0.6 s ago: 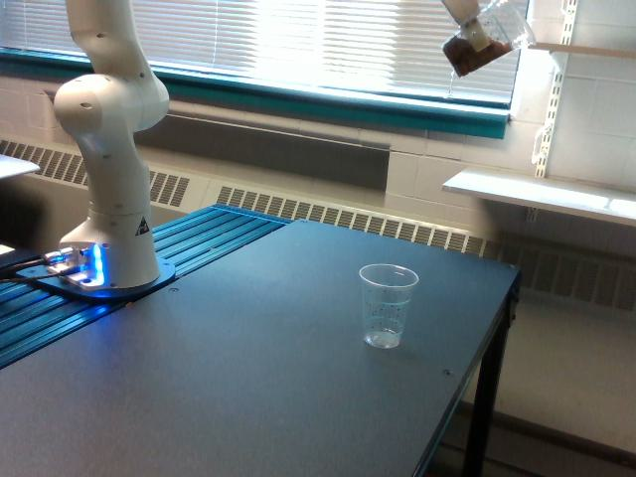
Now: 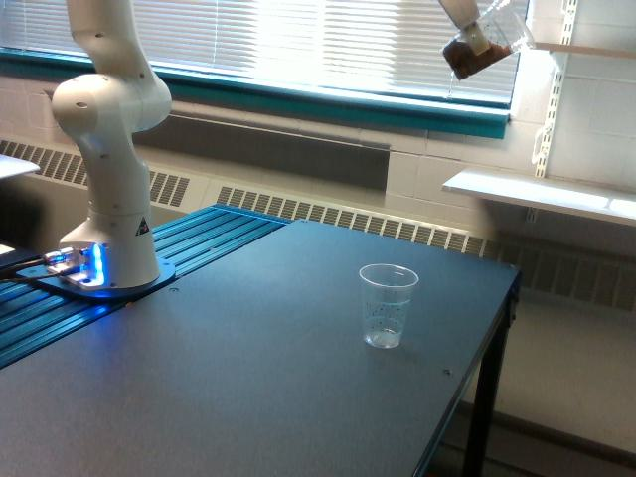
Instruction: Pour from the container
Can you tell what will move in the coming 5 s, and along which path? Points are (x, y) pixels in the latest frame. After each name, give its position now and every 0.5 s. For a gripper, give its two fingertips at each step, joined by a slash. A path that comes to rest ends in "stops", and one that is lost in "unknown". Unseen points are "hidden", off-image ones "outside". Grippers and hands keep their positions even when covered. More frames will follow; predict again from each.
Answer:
clear plastic cup: (487, 39) (456, 69) (424, 100) (387, 131) (348, 162) (336, 179) (332, 194) (334, 201) (336, 204) stops
brown nuts: (471, 58) (438, 87) (405, 117) (367, 149) (329, 179) (320, 196) (317, 208) (320, 214) (324, 216) (328, 218) (333, 221)
gripper: (481, 47)/(481, 47) (469, 60)/(469, 60) (430, 103)/(431, 103) (375, 143)/(377, 143) (343, 171)/(344, 170) (332, 186)/(333, 185) (328, 201)/(329, 201) (332, 206)/(332, 206) (331, 209)/(331, 209) (334, 210)/(334, 210) (337, 210)/(338, 210)

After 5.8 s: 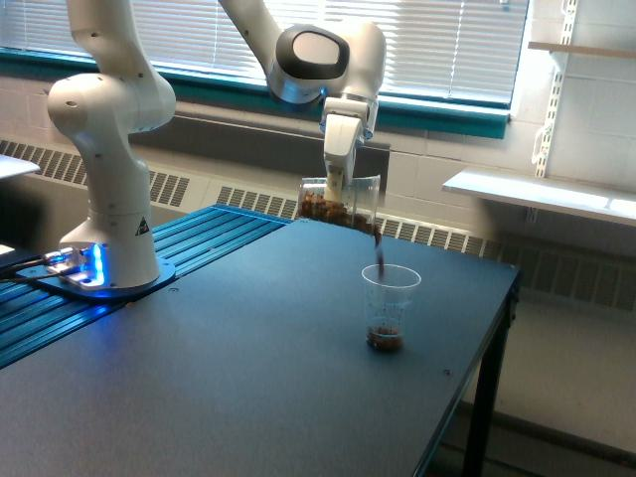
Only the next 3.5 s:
clear plastic cup: (340, 204) (341, 200) (343, 196) (343, 192) (340, 190) (343, 185) stops
brown nuts: (340, 233) (357, 270) (374, 308) (382, 325) (386, 329) stops
gripper: (336, 203)/(336, 204) (338, 198)/(338, 199) (338, 195)/(338, 196) (338, 192)/(338, 193) (336, 191)/(335, 192) (337, 185)/(337, 187) stops

